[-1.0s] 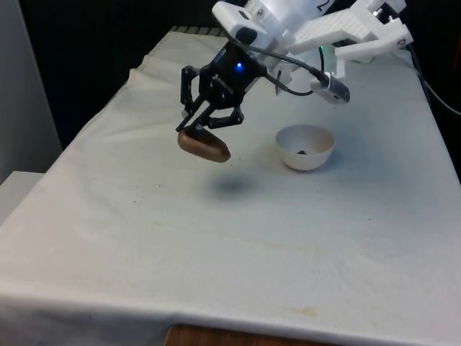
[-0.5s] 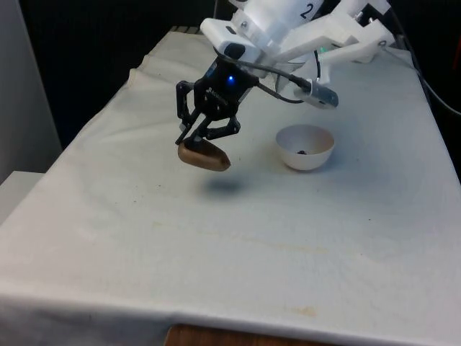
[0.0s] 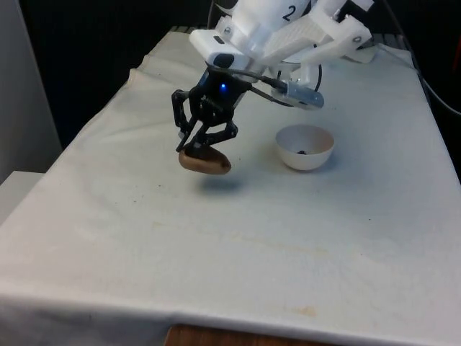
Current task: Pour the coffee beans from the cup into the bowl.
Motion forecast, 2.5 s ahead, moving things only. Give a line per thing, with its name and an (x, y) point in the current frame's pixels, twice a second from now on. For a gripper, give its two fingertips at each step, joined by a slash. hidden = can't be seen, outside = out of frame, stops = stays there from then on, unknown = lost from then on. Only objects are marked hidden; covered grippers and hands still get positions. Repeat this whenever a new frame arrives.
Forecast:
small brown wooden cup: (205, 159) (210, 162) (208, 170) (206, 177) (204, 180) (204, 181)
black robot gripper: (178, 151)/(187, 154) (183, 157)/(192, 159) (181, 166)/(190, 168) (179, 175)/(188, 176) (165, 169)/(202, 180) (157, 155)/(205, 170)

